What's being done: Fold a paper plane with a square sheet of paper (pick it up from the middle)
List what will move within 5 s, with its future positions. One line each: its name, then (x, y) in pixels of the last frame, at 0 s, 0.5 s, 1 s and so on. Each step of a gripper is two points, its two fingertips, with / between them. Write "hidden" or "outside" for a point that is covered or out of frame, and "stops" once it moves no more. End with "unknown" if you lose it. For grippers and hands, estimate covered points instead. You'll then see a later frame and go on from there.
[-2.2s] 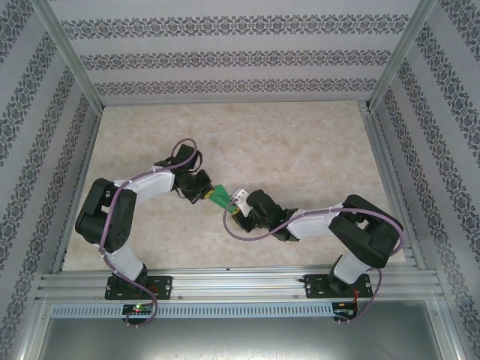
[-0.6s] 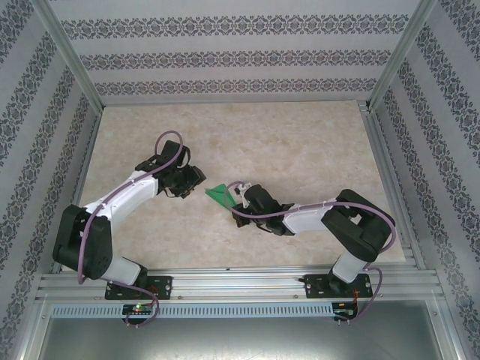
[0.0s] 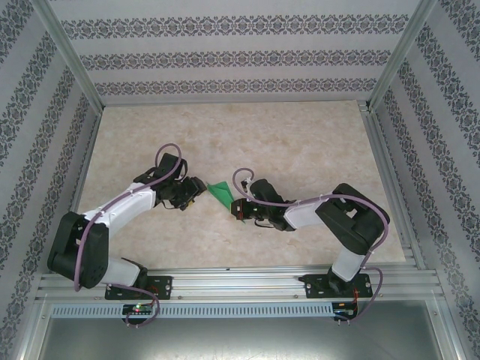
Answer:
robot's left gripper: (194, 200)/(204, 191) (206, 194)/(216, 183) (211, 193)/(214, 190) (212, 191)/(213, 190) (209, 194)/(213, 189) (191, 187)/(201, 178) (202, 193)/(210, 187) (216, 198)/(223, 193) (226, 199)/(233, 194) stops

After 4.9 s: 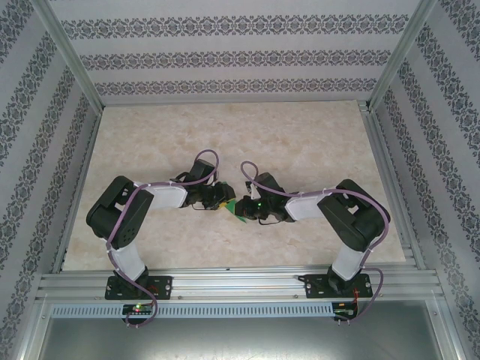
robot's right gripper: (235, 212)/(236, 212) (239, 215)/(239, 215) (241, 218)/(243, 219) (244, 222)/(244, 222) (250, 225)/(250, 225) (250, 217)/(250, 217) (235, 213)/(235, 213) (239, 222)/(240, 222) (247, 224)/(248, 225) (233, 209)/(234, 210) (236, 214)/(236, 214)

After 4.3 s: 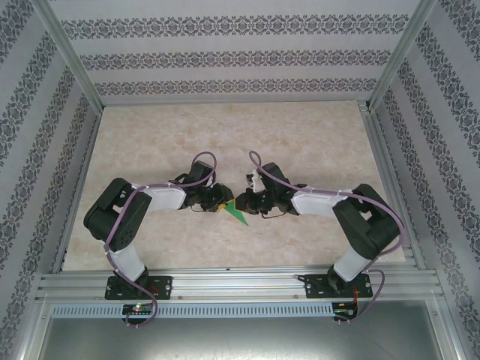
robot's left gripper: (226, 204)/(232, 199) (226, 203)/(233, 199) (226, 193)/(233, 186) (223, 196)/(230, 190) (207, 186)/(213, 179) (206, 176)/(212, 170) (228, 193)/(234, 188) stops
robot's right gripper: (234, 207)/(236, 208) (236, 214)/(236, 214) (236, 213)/(236, 213) (237, 213)/(237, 213) (237, 214)/(237, 214) (236, 214)/(236, 214) (235, 213)/(235, 213) (238, 214)/(238, 214) (230, 211)/(230, 211) (238, 221)/(239, 221) (248, 227)/(249, 227)

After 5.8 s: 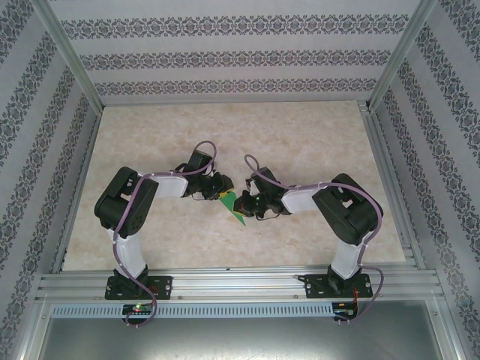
robot's left gripper: (228, 192)/(232, 188) (218, 187)/(223, 183) (204, 183)/(210, 178) (209, 180)/(216, 174) (227, 192)/(236, 188) (228, 195)/(235, 191) (225, 192)/(236, 186) (221, 188)/(238, 187) (220, 194)/(237, 194) (209, 202)/(219, 202) (210, 204)/(216, 203)
robot's right gripper: (234, 211)/(234, 211) (235, 212)/(235, 212) (235, 212)/(235, 212) (235, 212)/(235, 212) (234, 212)/(234, 212) (239, 217)/(240, 217) (251, 209)/(255, 211) (260, 200)/(268, 204) (259, 201)/(267, 205) (251, 202)/(258, 206) (236, 204)/(243, 207)

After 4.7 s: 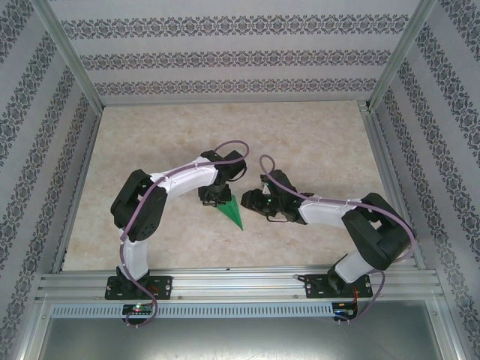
green paper plane: (227, 203) (227, 203) (227, 203) (227, 203) (227, 203) (227, 203) (227, 203) (238, 191) (241, 187) stops
robot's left gripper: (210, 204)/(216, 204) (210, 204)/(216, 203) (211, 203)/(217, 203) (210, 205)/(216, 205) (210, 204)/(216, 203) (210, 203)/(216, 203) (210, 203)/(216, 203) (205, 194)/(212, 193) (181, 196)/(190, 192) stops
robot's right gripper: (242, 202)/(250, 205) (233, 204)/(239, 207) (230, 204)/(236, 206) (232, 204)/(239, 206) (228, 208)/(235, 209) (226, 209)/(236, 210) (230, 210)/(236, 210) (241, 203)/(241, 203) (249, 188)/(249, 188) (248, 191)/(248, 191) (247, 193)/(251, 194)

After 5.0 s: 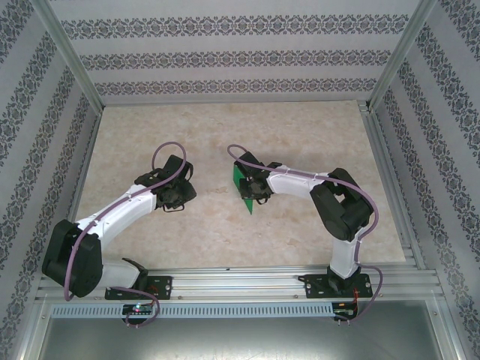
green paper plane: (244, 185) (242, 186) (240, 187) (240, 180) (242, 169) (242, 173) stops
robot's left gripper: (182, 198)/(190, 194) (183, 200)/(191, 195) (183, 201)/(192, 196) (184, 201)/(192, 196) (184, 200)/(193, 195) (184, 200)/(193, 195) (183, 196)/(193, 191) (169, 186)/(184, 179) (125, 179)/(153, 171) (129, 175)/(155, 170) (136, 174)/(163, 171)
robot's right gripper: (247, 193)/(251, 194) (242, 191)/(247, 191) (241, 194)/(247, 193) (244, 183)/(246, 183) (246, 179)/(248, 179) (243, 180)/(249, 180) (240, 168)/(252, 168) (277, 153)/(303, 154) (320, 168)/(348, 172) (312, 164)/(338, 165) (314, 163)/(340, 165)

